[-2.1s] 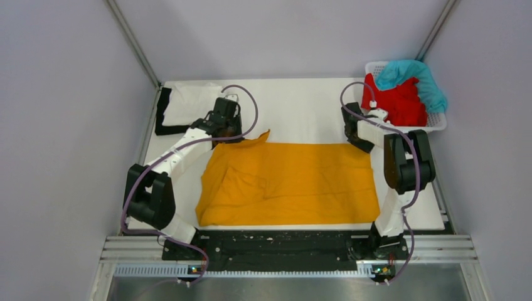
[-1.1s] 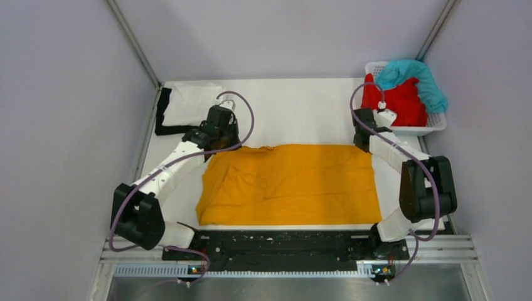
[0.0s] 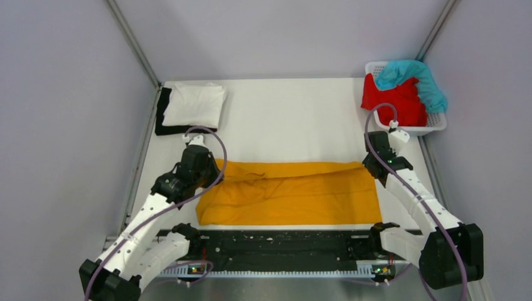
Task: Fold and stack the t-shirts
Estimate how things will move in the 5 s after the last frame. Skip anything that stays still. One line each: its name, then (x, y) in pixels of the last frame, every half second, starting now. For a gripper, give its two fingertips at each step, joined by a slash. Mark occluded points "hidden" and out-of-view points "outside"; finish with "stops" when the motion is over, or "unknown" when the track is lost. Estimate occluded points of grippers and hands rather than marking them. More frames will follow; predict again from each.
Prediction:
orange t-shirt: (289, 194) (289, 194) (289, 195) (294, 184) (293, 158) (293, 152) (293, 152) (293, 152) (293, 147) (293, 131) (292, 125)
robot's left gripper: (223, 175)/(223, 175) (224, 198)/(224, 198) (221, 205)/(240, 195) (242, 171)/(261, 160) (282, 104)/(293, 91) (284, 105)/(296, 92) (266, 168)/(286, 167) (263, 217)/(269, 216) (274, 206)/(274, 206) (272, 146)/(272, 146) (268, 130)/(268, 130)
robot's right gripper: (374, 162)/(375, 162) (373, 175)/(374, 176) (357, 168)/(379, 181) (327, 171)/(348, 178) (294, 216)/(311, 212) (303, 207)/(322, 207) (320, 214)/(333, 218) (322, 215)/(325, 216) (322, 211)/(322, 211) (313, 151)/(314, 151) (314, 130)/(314, 130)

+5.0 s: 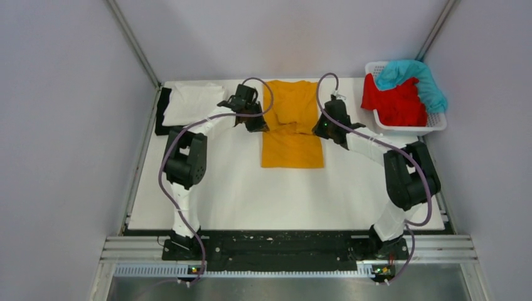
orange t-shirt: (292, 125) (292, 124) (292, 124) (291, 129) (290, 151) (289, 153) (290, 147) (291, 145) (291, 145) (278, 139) (246, 124)
robot's left gripper: (268, 130)/(268, 130) (255, 138)/(273, 131) (256, 169)/(270, 163) (269, 160)/(269, 160) (261, 189)/(261, 189) (256, 161)/(256, 161) (263, 123)/(263, 123) (245, 131)/(263, 124) (255, 140)/(274, 136) (269, 136)/(269, 136) (228, 105)/(229, 105)
robot's right gripper: (314, 129)/(314, 130) (309, 128)/(328, 136) (315, 160)/(330, 167) (318, 163)/(318, 164) (316, 189)/(316, 189) (320, 167)/(320, 167) (324, 130)/(324, 130) (311, 113)/(328, 120) (328, 133)/(348, 140) (341, 136)/(362, 144) (344, 138)/(367, 146)

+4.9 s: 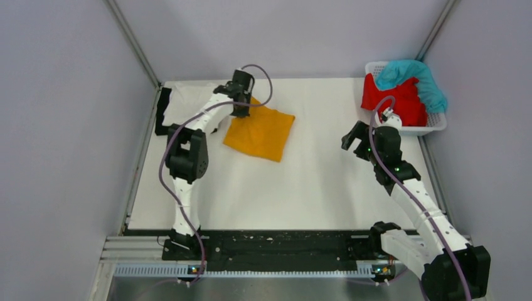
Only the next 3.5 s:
orange t-shirt: (259, 131) (222, 108) (219, 99) (208, 89) (198, 101) (195, 100) stops
robot's left gripper: (241, 116)/(241, 116) (210, 88)/(210, 88) (210, 82)/(210, 82) (194, 72)/(194, 72) (177, 91)/(177, 91) (160, 88)/(176, 86) (169, 103)/(188, 93) (189, 163)/(210, 155)
robot's right gripper: (344, 138)/(366, 146) (346, 138)/(369, 147) (347, 138)/(369, 148) (348, 138)/(371, 148) (349, 141)/(371, 151) (349, 142)/(371, 152) (355, 143)/(377, 154) (367, 160)/(389, 173)

